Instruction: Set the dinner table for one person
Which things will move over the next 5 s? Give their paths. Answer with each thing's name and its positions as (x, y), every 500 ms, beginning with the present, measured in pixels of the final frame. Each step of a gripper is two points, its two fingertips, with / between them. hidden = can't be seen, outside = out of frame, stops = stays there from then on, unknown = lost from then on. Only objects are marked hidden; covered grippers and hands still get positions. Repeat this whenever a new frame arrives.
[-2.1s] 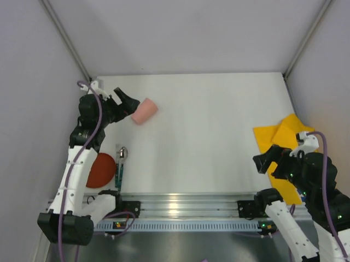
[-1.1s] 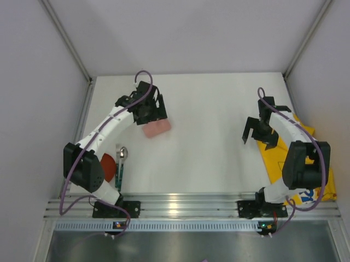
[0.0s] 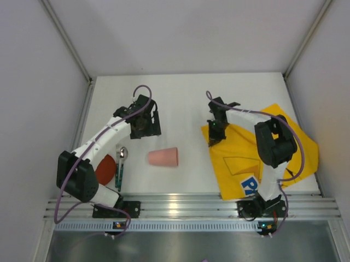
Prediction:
pink cup: (164, 157) (160, 178) (152, 194) (148, 200) (148, 200) (148, 200) (148, 200) (150, 187) (228, 109) (248, 105) (249, 106)
yellow placemat: (259, 152) (234, 144) (216, 140) (212, 139) stops
robot's left gripper: (141, 137)/(158, 134) (136, 139)/(153, 137) (134, 142)/(151, 139) (128, 145)/(146, 142) (123, 151)/(140, 146) (123, 147)/(139, 142) (121, 148)/(137, 143) (121, 147)/(137, 142) (120, 144)/(136, 139) (119, 146)/(135, 139) (116, 150)/(133, 143)
robot's right gripper: (210, 145)/(211, 145) (178, 133)/(178, 133) (150, 116)/(161, 127) (181, 143)/(193, 154) (169, 166)/(182, 179) (149, 185)/(162, 202) (144, 193)/(155, 205) (149, 177)/(150, 178) (222, 104)/(223, 105) (243, 104)/(243, 104) (234, 101)/(249, 107)

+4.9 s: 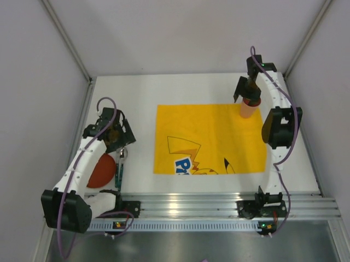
green-handled spoon: (121, 168) (121, 168) (121, 169) (116, 167) (119, 166) (124, 164) (125, 164) (125, 164) (130, 154) (136, 134) (167, 116)
robot's left gripper: (116, 149)/(132, 142) (117, 155)/(132, 149) (120, 153)/(134, 149) (127, 149)/(127, 149) (130, 145)/(130, 145) (140, 122)/(142, 122) (123, 151)/(134, 147) (123, 162)/(133, 158) (130, 161)/(132, 160) (134, 139)/(135, 138) (172, 108)/(173, 107)
robot's right gripper: (236, 102)/(247, 106) (236, 96)/(255, 102) (236, 116)/(256, 122) (235, 114)/(255, 120) (233, 112)/(252, 119) (228, 113)/(247, 120) (229, 121)/(249, 127) (228, 121)/(248, 127) (229, 121)/(249, 127) (218, 111)/(236, 116) (181, 134)/(195, 136)

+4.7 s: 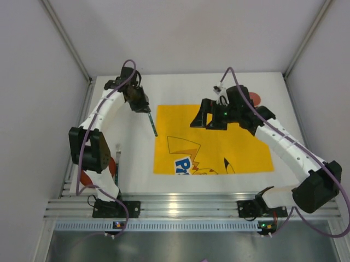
red plate: (97, 170) (97, 170) (97, 170) (97, 170) (97, 170) (97, 170) (97, 170) (97, 170) (96, 166) (104, 152) (124, 128)
green-handled fork: (117, 166) (117, 166) (117, 166) (117, 166) (117, 166) (117, 166) (117, 166) (117, 167) (116, 170) (123, 159) (138, 139)
green-handled spoon: (150, 115) (182, 117) (181, 118) (215, 126) (233, 141) (247, 144) (252, 144) stops
robot's left gripper: (148, 112)/(150, 111) (180, 112)/(182, 111) (180, 115)/(182, 114) (166, 128)/(180, 123) (142, 137)/(155, 131) (133, 139)/(146, 133) (111, 146)/(125, 141) (105, 160)/(117, 156) (113, 160)/(113, 160) (115, 152)/(115, 152) (143, 116)/(143, 116)
robot's right gripper: (191, 125)/(206, 127) (180, 133)/(193, 135) (183, 136)/(184, 136) (215, 144)/(215, 144) (236, 159)/(236, 159) (243, 153)/(249, 153) (240, 148)/(256, 148) (232, 141)/(248, 141) (231, 140)/(247, 138) stops

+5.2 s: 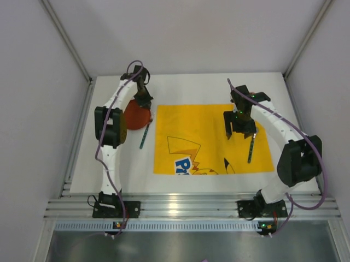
red plate: (135, 115) (163, 124) (198, 133) (209, 136) stops
green-handled fork: (147, 130) (147, 130) (147, 130) (147, 130) (147, 130) (148, 130) (149, 130) (148, 130) (145, 129) (151, 127) (179, 130)
robot's left gripper: (149, 109)/(149, 109) (199, 121)/(199, 121) (219, 136)/(219, 136) (218, 135)/(232, 137) (139, 118)/(153, 118) (135, 130)/(147, 129) (141, 130)/(151, 129) (142, 130)/(151, 129) (147, 130)/(147, 130) (150, 125)/(150, 125) (181, 132)/(181, 132)
robot's right gripper: (229, 138)/(245, 137) (243, 126)/(265, 130) (251, 136)/(274, 142) (253, 140)/(276, 146) (247, 141)/(269, 147) (243, 140)/(265, 147) (242, 140)/(263, 146) (240, 139)/(261, 146) (239, 138)/(260, 144) (240, 137)/(261, 143) (237, 144)/(258, 149)

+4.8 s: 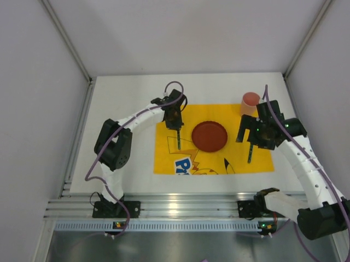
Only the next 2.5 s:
green-handled fork: (178, 129) (181, 131) (177, 139) (173, 143) stops
robot's left gripper: (178, 129)/(178, 129) (181, 132)/(181, 132) (178, 138)/(178, 138) (164, 143)/(179, 142) (159, 137)/(178, 135) (125, 140)/(146, 142)
robot's right gripper: (238, 140)/(259, 146) (237, 148)/(258, 152) (236, 153)/(257, 154) (239, 157)/(260, 159) (258, 152)/(278, 154) (254, 158)/(271, 163)

